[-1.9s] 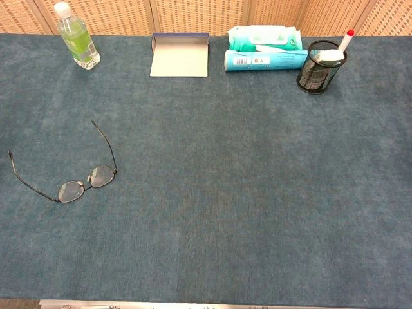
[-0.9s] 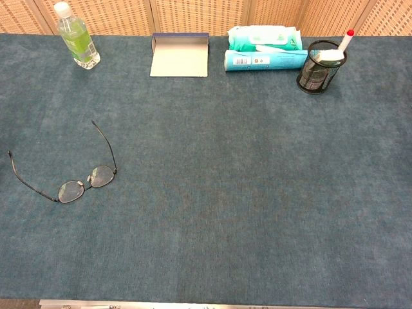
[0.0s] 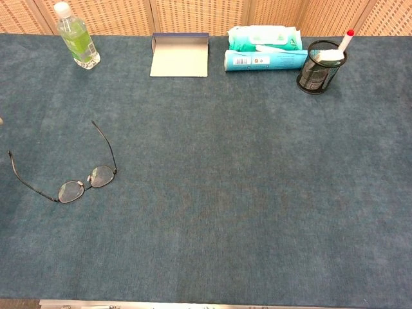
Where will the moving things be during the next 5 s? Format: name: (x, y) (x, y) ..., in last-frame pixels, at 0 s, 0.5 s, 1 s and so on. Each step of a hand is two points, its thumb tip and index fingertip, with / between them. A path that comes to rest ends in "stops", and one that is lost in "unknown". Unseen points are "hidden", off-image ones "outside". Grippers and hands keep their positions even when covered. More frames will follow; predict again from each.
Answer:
thin-framed eyeglasses: (75, 176) (75, 176) (75, 176) (75, 176) (73, 178) (67, 187) (67, 189) (67, 189) (67, 189) (68, 190) (72, 192)
black and white robot hand: (0, 177)/(2, 122) (0, 185)/(29, 134) (24, 187)/(55, 131) (34, 188)/(61, 117) (30, 181)/(53, 110) (23, 174)/(43, 104) (17, 180)/(39, 108) (3, 168)/(19, 103) (5, 148)/(24, 90) (23, 153)/(45, 98) (45, 165)/(68, 111)

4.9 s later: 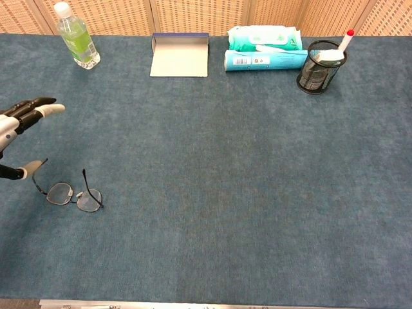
thin-framed eyeglasses: (71, 191) (73, 194) (72, 196) (69, 198) stops
black and white robot hand: (41, 162)/(64, 108) (59, 174)/(83, 123) (69, 183)/(95, 134) (72, 188)/(99, 142) (67, 183)/(93, 135) (47, 166)/(72, 111) (24, 171)/(52, 109) (32, 183)/(61, 115) (51, 197)/(85, 129) (71, 202)/(108, 136) (77, 194)/(111, 128)

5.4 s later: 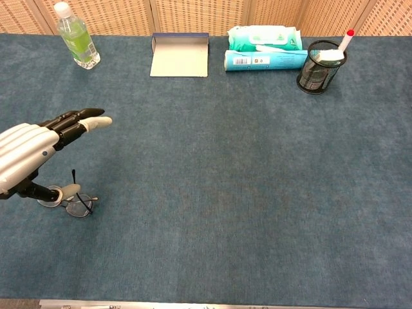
black and white robot hand: (79, 187)/(111, 120) (74, 182)/(104, 117) (78, 189)/(111, 124) (78, 182)/(110, 118) (62, 173)/(87, 109) (55, 173)/(78, 111) (52, 171)/(73, 114) (56, 181)/(77, 127) (58, 183)/(78, 131) (59, 186)/(80, 134) (56, 181)/(77, 126)

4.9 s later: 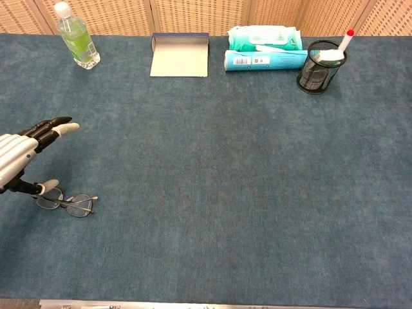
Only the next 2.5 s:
black and white robot hand: (58, 181)/(79, 126) (47, 182)/(66, 127) (46, 189)/(64, 134) (47, 187)/(65, 131) (15, 149)/(32, 80) outside

